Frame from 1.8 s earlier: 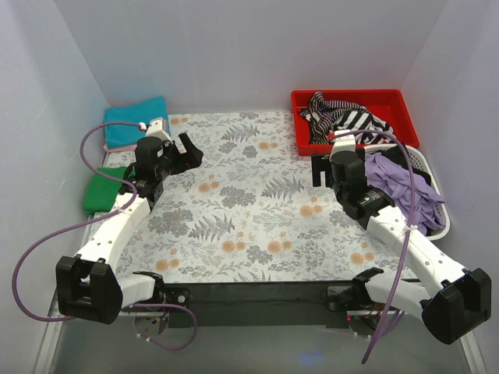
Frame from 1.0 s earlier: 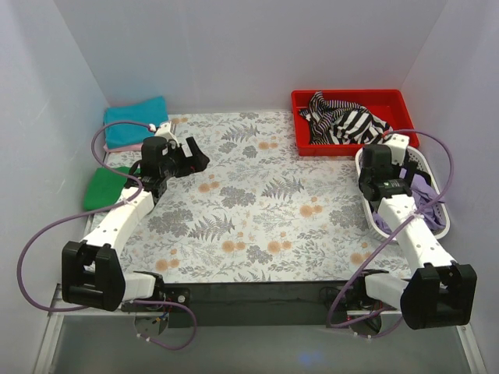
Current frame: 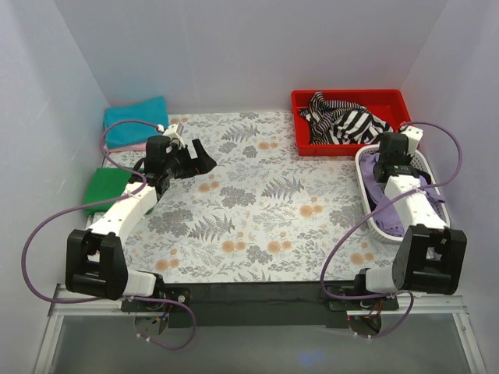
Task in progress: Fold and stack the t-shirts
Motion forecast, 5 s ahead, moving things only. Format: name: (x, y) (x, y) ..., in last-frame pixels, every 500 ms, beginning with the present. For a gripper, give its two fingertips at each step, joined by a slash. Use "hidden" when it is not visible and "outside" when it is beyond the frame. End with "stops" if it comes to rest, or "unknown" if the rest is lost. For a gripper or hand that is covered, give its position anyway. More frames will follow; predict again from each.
purple t-shirt: (399, 195) (382, 179) (360, 160) (281, 146) (238, 192) (235, 203) stops
robot's left gripper: (195, 167)/(216, 162) (198, 167)/(218, 162) (198, 166)/(218, 161) (195, 163)/(215, 157) (187, 161)/(208, 154) (187, 167)/(209, 159) (178, 165)/(202, 156) (161, 167)/(185, 154) (154, 165)/(177, 150) stops
robot's right gripper: (396, 171)/(396, 171) (366, 134)/(366, 134) (333, 78)/(333, 78) (286, 70)/(286, 70) (258, 129)/(258, 129) (294, 149)/(294, 149) (265, 154)/(280, 140) (236, 249)/(240, 232) (211, 242)/(215, 224) (202, 249)/(204, 230) (201, 242)/(205, 224)

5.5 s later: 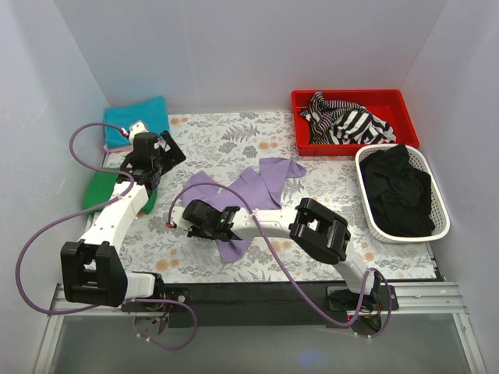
purple t-shirt: (237, 203) (243, 200) (249, 196) (256, 192) (260, 192) (263, 192) (265, 192) (265, 190) (260, 184) (248, 165) (243, 156)
robot's left gripper: (156, 167)/(179, 152) (157, 168)/(180, 153) (163, 168)/(185, 154) (184, 168)/(204, 155) (225, 180)/(241, 167) (234, 179)/(248, 167) (237, 186)/(244, 181) (238, 185)/(238, 185) (227, 142)/(228, 142) (194, 107)/(195, 106) (166, 105)/(167, 104)
robot's right gripper: (205, 226)/(205, 226) (206, 203)/(206, 203) (241, 122)/(241, 122) (306, 98)/(306, 98) (316, 91)/(316, 91) (316, 94)/(316, 94) (312, 101)/(312, 101) (317, 99)/(317, 99) (320, 97)/(320, 97) (331, 101)/(331, 101) (342, 108)/(342, 108)

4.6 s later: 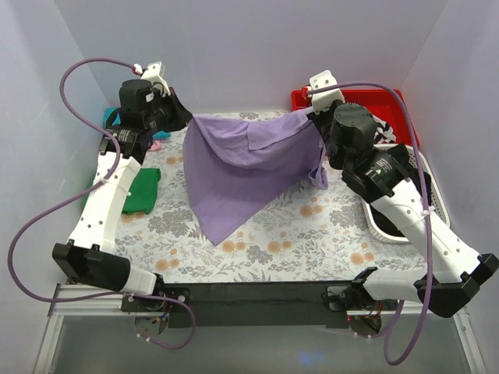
purple t-shirt: (246, 161) (242, 154) (238, 180) (235, 212) (242, 223) (248, 212) (249, 209) (249, 209) (249, 209) (249, 208) (242, 202)
robot's left gripper: (190, 114)/(191, 114) (160, 101)/(161, 101) (108, 110)/(109, 110) (132, 124)/(133, 123) (184, 151)/(185, 150) (190, 152)/(195, 150) (177, 155)/(198, 147) (178, 175)/(200, 167) (169, 173)/(185, 162) (185, 174)/(186, 174) (176, 148)/(177, 147)
robot's right gripper: (332, 103)/(332, 103) (348, 109)/(348, 109) (370, 127)/(370, 127) (330, 127)/(330, 127) (305, 152)/(305, 152) (299, 132)/(299, 132) (295, 116)/(300, 114) (278, 140)/(282, 138) (278, 148)/(281, 146) (277, 150)/(281, 148) (260, 189)/(262, 187)

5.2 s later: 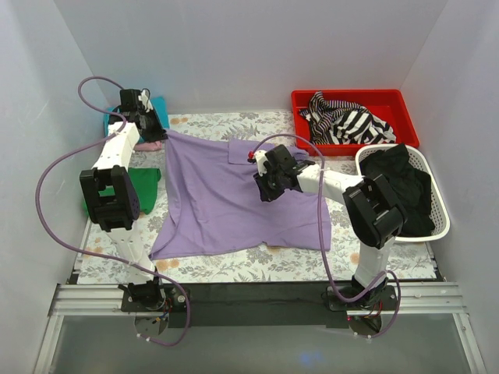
robot's left gripper: (165, 137)/(166, 137) (148, 153)/(171, 143) (186, 170)/(205, 160) (196, 208)/(217, 198) (186, 218)/(209, 209) (173, 232)/(199, 222) (185, 175)/(209, 165) (191, 160)/(212, 150) stops
robot's right gripper: (262, 199)/(264, 197) (264, 197)/(266, 196) (277, 187)/(279, 186) (290, 213)/(291, 212) (290, 220)/(291, 220) (300, 259)/(303, 258) (291, 180)/(296, 179) (261, 158)/(266, 157) (255, 165)/(261, 164) (256, 162)/(261, 160) (260, 160)/(260, 160)

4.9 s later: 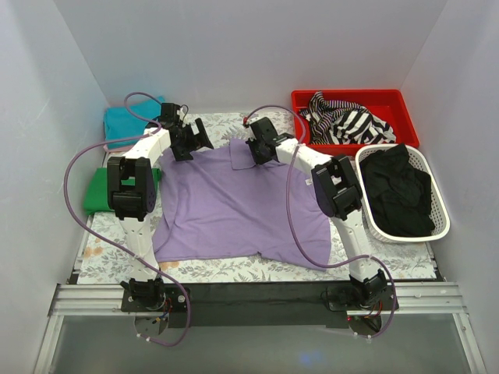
robot's left gripper: (193, 158)/(213, 148) (191, 158)/(212, 148) (187, 158)/(207, 147) (186, 158)/(206, 148) (187, 161)/(207, 151) (187, 161)/(207, 151) (187, 161)/(207, 151) (187, 162)/(207, 152) (182, 163)/(202, 152) (180, 164)/(199, 152) (162, 146)/(182, 133)
robot's right gripper: (258, 161)/(258, 161) (261, 150)/(261, 150) (266, 148)/(267, 147) (249, 148)/(257, 144) (237, 167)/(244, 162) (245, 162)/(249, 159) (247, 160)/(247, 160) (258, 138)/(258, 138) (296, 137)/(296, 137) (308, 146)/(308, 146) (307, 150)/(307, 150)

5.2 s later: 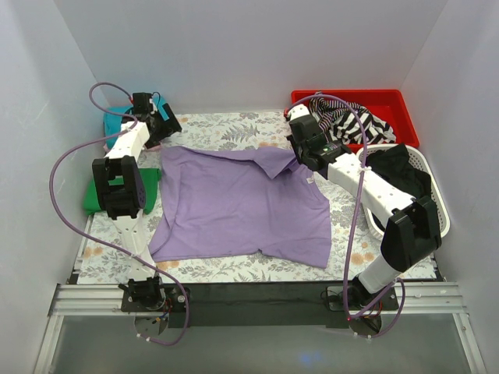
purple t-shirt: (242, 206) (242, 206) (242, 206) (240, 204) (232, 198) (232, 201) (232, 203) (232, 206) (232, 206) (231, 207) (229, 209)
robot's left gripper: (159, 143)/(179, 131) (154, 157)/(172, 147) (157, 160)/(167, 153) (169, 155)/(169, 154) (155, 131)/(156, 131) (158, 148)/(159, 147) (151, 170)/(155, 168) (136, 166)/(153, 157) (182, 140)/(190, 134) (197, 167)/(203, 162) (186, 170)/(188, 169)
robot's right gripper: (307, 150)/(307, 150) (305, 151)/(305, 151) (306, 152)/(306, 152) (308, 152)/(308, 152) (317, 151)/(317, 151) (318, 151)/(318, 151) (320, 170)/(320, 170) (319, 162)/(326, 161) (293, 171)/(298, 169) (290, 175)/(295, 174) (292, 189)/(296, 188)

